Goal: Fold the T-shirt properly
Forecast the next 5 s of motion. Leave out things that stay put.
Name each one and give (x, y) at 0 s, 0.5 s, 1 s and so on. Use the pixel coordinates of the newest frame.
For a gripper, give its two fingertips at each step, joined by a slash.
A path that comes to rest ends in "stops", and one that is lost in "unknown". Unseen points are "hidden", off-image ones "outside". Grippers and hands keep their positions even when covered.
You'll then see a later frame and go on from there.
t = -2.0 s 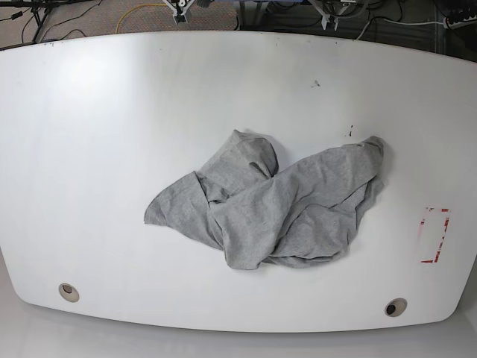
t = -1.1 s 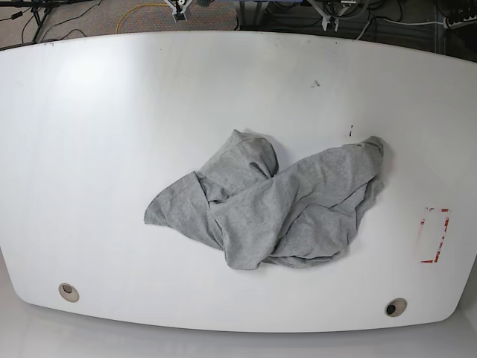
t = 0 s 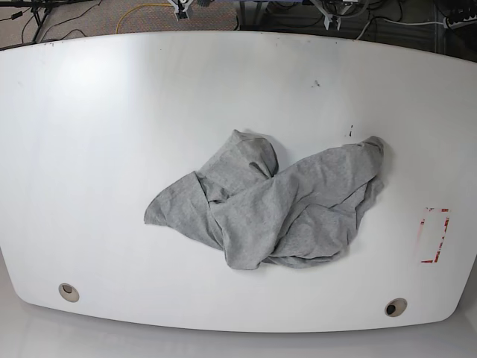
robot's left gripper: (333, 3)/(311, 2) (333, 5)/(312, 3) (334, 7)/(312, 5) (334, 5)/(312, 4) (335, 7)/(314, 6) (337, 8)/(315, 7) (337, 9)/(316, 8) (337, 13)/(315, 12) (337, 11)/(316, 9) (340, 14)/(318, 13) (340, 16)/(318, 14)

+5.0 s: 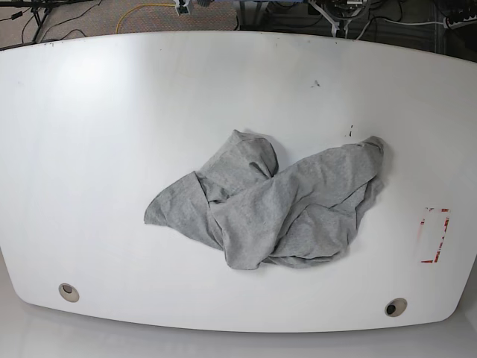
robot's left gripper: (340, 16)/(318, 14) (342, 16)/(320, 15) (342, 17)/(320, 16) (342, 20)/(320, 19) (342, 20)/(320, 19) (342, 20)/(319, 19) (341, 23)/(319, 23) (343, 25)/(321, 24) stops

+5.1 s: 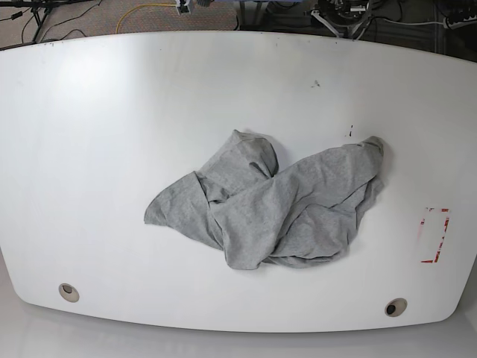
robot's left gripper: (344, 29)/(321, 28) (348, 27)/(324, 26) (350, 26)/(327, 25) (352, 22)/(329, 21) (357, 19)/(333, 18) (350, 20)/(326, 20) (360, 23)/(335, 25) (381, 29)/(356, 31) (386, 29)/(361, 31) (393, 37)/(367, 38) (392, 29)/(367, 30)
robot's right gripper: outside outside outside outside outside outside outside outside (182, 24)/(175, 25) (181, 19)/(173, 21) outside

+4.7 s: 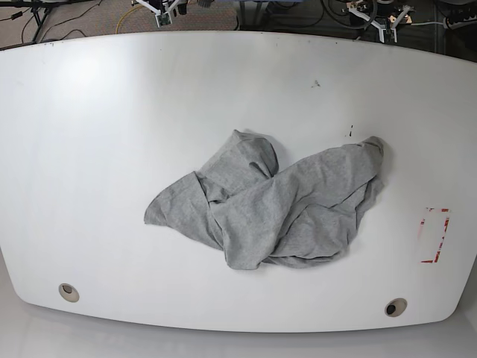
robot's left gripper: (393, 36)/(367, 37) (388, 22)/(363, 23) (388, 22)/(363, 23) (392, 16)/(366, 15) (389, 7)/(361, 5) (393, 2)/(365, 1) (404, 9)/(375, 9) (416, 35)/(385, 36) (414, 55)/(382, 56) (418, 90)/(375, 90) (423, 124)/(379, 123)
robot's right gripper: (181, 10)/(174, 11) outside outside outside outside outside outside (165, 2)/(156, 3) (161, 38)/(152, 40) (167, 88)/(141, 93) (172, 155)/(142, 163)

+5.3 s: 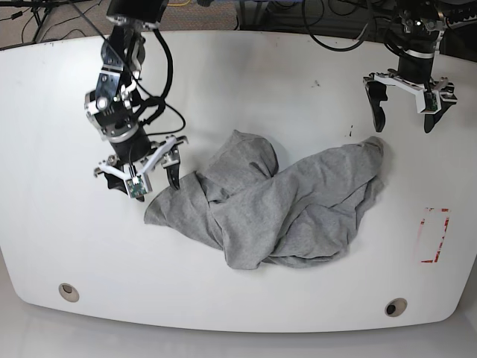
grey T-shirt: (273, 203) (273, 203) (273, 203) (273, 202) (272, 202) (272, 203) (272, 211) (258, 238) (244, 266) (248, 282) (284, 275)
robot's left gripper: (426, 131)/(382, 130) (440, 126)/(396, 127) (446, 124)/(402, 127) (442, 120)/(399, 124) (441, 121)/(398, 125) (441, 121)/(398, 125) (427, 125)/(383, 126) (386, 137)/(341, 128) (361, 149)/(316, 136) (356, 178)/(310, 165) (341, 189)/(295, 172)
robot's right gripper: (176, 194)/(147, 202) (213, 229)/(187, 239) (241, 237)/(218, 246) (251, 237)/(227, 244) (242, 233)/(237, 234) (234, 250)/(233, 251) (249, 272)/(248, 273) (234, 346)/(233, 347) outside outside outside

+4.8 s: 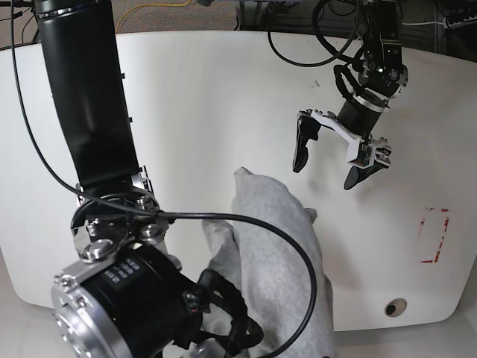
grey T-shirt: (267, 282) (309, 266) (298, 271) (279, 286) (277, 289) (288, 274) (287, 279) stops
robot's left gripper: (345, 188)/(299, 173) (333, 173)/(292, 159) (312, 173)/(291, 166) (302, 175)/(302, 175) (303, 175)/(302, 175) (320, 186)/(286, 175) (320, 208)/(287, 197) (307, 211)/(285, 204) (313, 219)/(281, 209) (312, 232)/(281, 222) (287, 221)/(278, 218)

